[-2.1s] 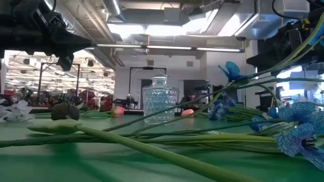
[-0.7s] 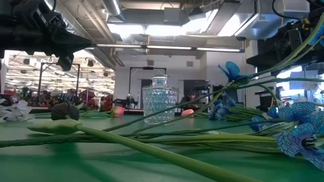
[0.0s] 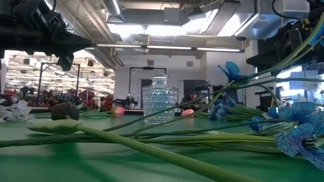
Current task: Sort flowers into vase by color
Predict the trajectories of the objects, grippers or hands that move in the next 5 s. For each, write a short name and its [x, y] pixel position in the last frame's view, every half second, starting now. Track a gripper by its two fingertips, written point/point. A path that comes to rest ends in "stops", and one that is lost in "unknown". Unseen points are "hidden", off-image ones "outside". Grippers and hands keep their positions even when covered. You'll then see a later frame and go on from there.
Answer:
robot's right gripper: [248, 62]/[248, 63] [248, 62]/[248, 63] [248, 62]/[248, 63] [248, 62]/[248, 63] [248, 62]/[248, 63] [248, 62]/[248, 63] [248, 62]/[248, 63] [247, 61]/[247, 61] [247, 62]/[247, 62] [250, 30]/[249, 31] [236, 53]/[237, 53]

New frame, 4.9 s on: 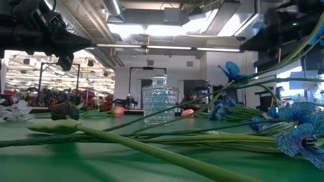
pink tulip: [205, 113] [205, 113] [205, 113] [205, 113] [206, 113] [209, 108] [204, 72] [192, 18] [172, 13] [165, 26] [164, 26]
robot's right gripper: [239, 49]/[239, 50] [245, 83]/[245, 83] [233, 98]/[236, 100] [241, 116]/[245, 116] [245, 121]/[247, 121] [243, 118]/[243, 118] [226, 68]/[226, 68] [190, 10]/[190, 10] [166, 23]/[166, 23] [162, 41]/[162, 41] [162, 39]/[162, 39]

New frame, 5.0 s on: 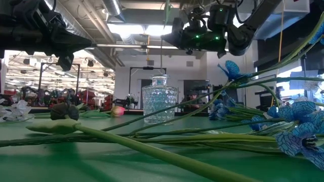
pink tulip: [164, 26] [160, 39] [162, 55] [165, 57] [165, 61] [165, 65] [165, 69] stops
blue flower bunch: [236, 111] [236, 111] [236, 111] [236, 111] [236, 111] [236, 111] [234, 102] [227, 57] [220, 13] [206, 4] [192, 4]
robot's left gripper: [90, 42]/[90, 42] [90, 42]/[90, 42] [90, 42]/[90, 42] [90, 42]/[90, 42] [90, 42]/[90, 42] [90, 42]/[90, 42] [90, 42]/[90, 42] [90, 42]/[90, 42] [90, 42]/[90, 42] [90, 42]/[90, 42] [85, 8]/[85, 8]
robot's right gripper: [162, 39]/[162, 39] [159, 54]/[159, 54] [157, 62]/[160, 64] [169, 51]/[174, 57] [217, 49]/[219, 58] [255, 91]/[261, 92] [267, 127]/[273, 125] [245, 86]/[245, 86] [213, 1]/[214, 1] outside outside

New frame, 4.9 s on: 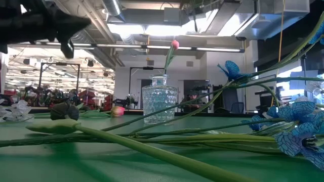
blue flower bunch: [193, 4] [191, 3] [189, 3] [185, 2] [179, 2] [173, 2] [168, 4] [165, 8] [165, 18] [174, 37] [177, 41]
robot's left gripper: [89, 19]/[89, 19] [98, 9]/[98, 8] outside outside outside outside [161, 5]/[161, 4] [161, 35]/[161, 35] [169, 57]/[169, 57] [162, 74]/[164, 72] [141, 53]/[147, 49]
robot's right gripper: outside outside outside outside outside outside outside outside/[233, 17] outside outside/[277, 11] [316, 7]/[307, 30]

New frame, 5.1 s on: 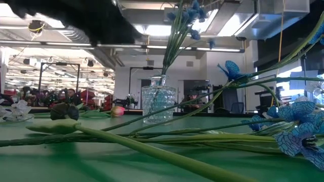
white flower bunch: [311, 102] [311, 102] [312, 102] [308, 85] [290, 42] [270, 6] hidden hidden hidden hidden hidden
robot's left gripper: [136, 40]/[142, 35] [124, 20]/[127, 7] [123, 19]/[125, 4] [123, 19]/[125, 4] [123, 18]/[125, 4] [126, 4]/outside outside outside outside outside outside
robot's right gripper: outside/[321, 38] outside outside outside outside outside outside outside outside outside outside

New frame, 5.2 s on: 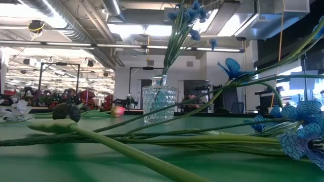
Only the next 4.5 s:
white flower bunch: hidden hidden [153, 3] [146, 4] [142, 6] [152, 14] [162, 28] [161, 43] [158, 55] [158, 56]
robot's left gripper: outside outside outside outside [141, 4]/[141, 4] [155, 36]/[155, 36] [163, 50]/[163, 50] [161, 58]/[161, 58] [159, 68]/[162, 65] [146, 67]/[150, 65]
robot's right gripper: outside outside outside outside [221, 1]/[226, 6] [222, 9]/[225, 16] [221, 24]/[224, 29] [221, 28]/[224, 33] [221, 30]/[224, 35] [221, 32]/[224, 37]

